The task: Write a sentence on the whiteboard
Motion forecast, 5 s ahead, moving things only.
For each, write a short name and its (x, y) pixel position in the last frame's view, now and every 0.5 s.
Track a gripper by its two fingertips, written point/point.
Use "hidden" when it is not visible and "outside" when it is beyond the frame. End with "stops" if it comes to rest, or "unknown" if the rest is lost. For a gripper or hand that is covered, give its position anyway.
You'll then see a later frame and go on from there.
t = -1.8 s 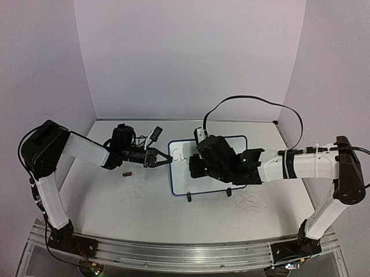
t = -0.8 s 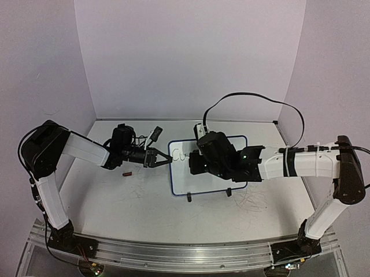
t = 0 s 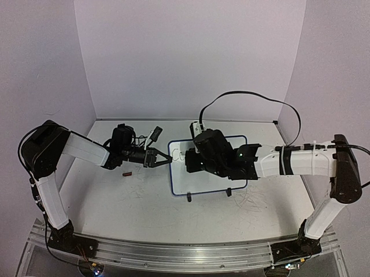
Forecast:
whiteboard marker: (189, 156) (193, 157) (197, 158) (195, 156) (195, 157) (194, 157) (194, 158) (195, 158) (195, 160) stops
robot's right gripper: (188, 155)/(190, 154) (195, 156)/(196, 156) (195, 157)/(196, 156) (193, 155)/(195, 155) (193, 155)/(195, 154) (193, 156)/(195, 155) (194, 156)/(195, 156) (194, 156)/(195, 156) (194, 160)/(196, 160) stops

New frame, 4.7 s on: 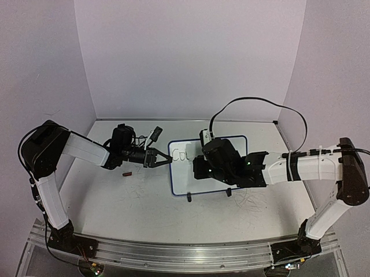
whiteboard marker: (197, 162) (197, 162) (197, 161) (198, 159) (198, 158) (198, 157) (198, 156) (198, 157) (198, 159) (200, 161) (202, 156)
robot's right gripper: (195, 162)/(197, 161) (196, 161)/(198, 161) (197, 160)/(198, 159) (197, 157)/(199, 157) (197, 156)/(199, 156) (198, 156)/(199, 156) (198, 155)/(199, 154) (198, 155)/(199, 155) (197, 158)/(199, 158) (199, 161)/(201, 161) (200, 153)/(201, 153)

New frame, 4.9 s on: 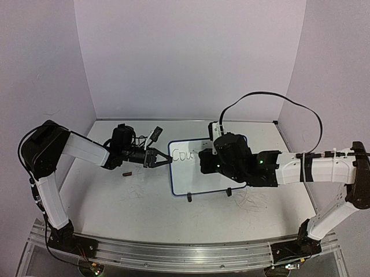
robot's right gripper: (200, 154)/(202, 154) (199, 152)/(201, 152) (199, 154)/(201, 154) (199, 153)/(201, 153) (201, 155)/(202, 155) (201, 160)/(203, 160) (201, 161)/(203, 161) (201, 161)/(203, 161) (201, 161)/(203, 161) (201, 157)/(203, 157) (202, 154)/(203, 154)

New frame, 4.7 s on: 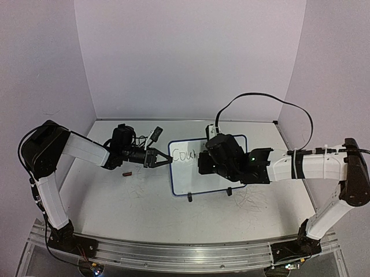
whiteboard marker: (202, 157) (203, 155) (208, 156) (212, 157) (211, 154) (209, 154) (208, 158) (209, 158) (211, 155) stops
robot's right gripper: (202, 156)/(203, 156) (202, 154)/(204, 154) (206, 155)/(208, 155) (210, 158)/(212, 158) (211, 154)/(212, 154) (207, 153)/(209, 153) (207, 159)/(208, 159) (210, 158)/(211, 158) (211, 154)/(212, 154) (211, 153)/(212, 153) (211, 158)/(212, 158)

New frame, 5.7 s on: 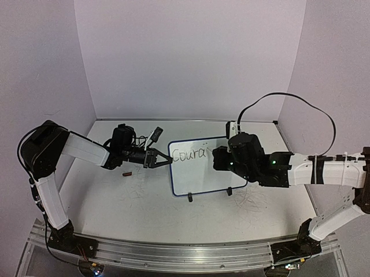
whiteboard marker: (216, 152) (217, 153) (217, 154) (214, 154) (215, 158) (216, 155) (216, 153) (217, 156) (217, 163) stops
robot's right gripper: (214, 152)/(216, 152) (216, 152)/(217, 153) (216, 153)/(218, 154) (213, 153)/(215, 153) (213, 158)/(214, 158) (215, 157)/(217, 158) (216, 152)/(217, 152) (216, 155)/(217, 155) (216, 163)/(217, 163) (211, 163)/(212, 163) (218, 156)/(220, 157)

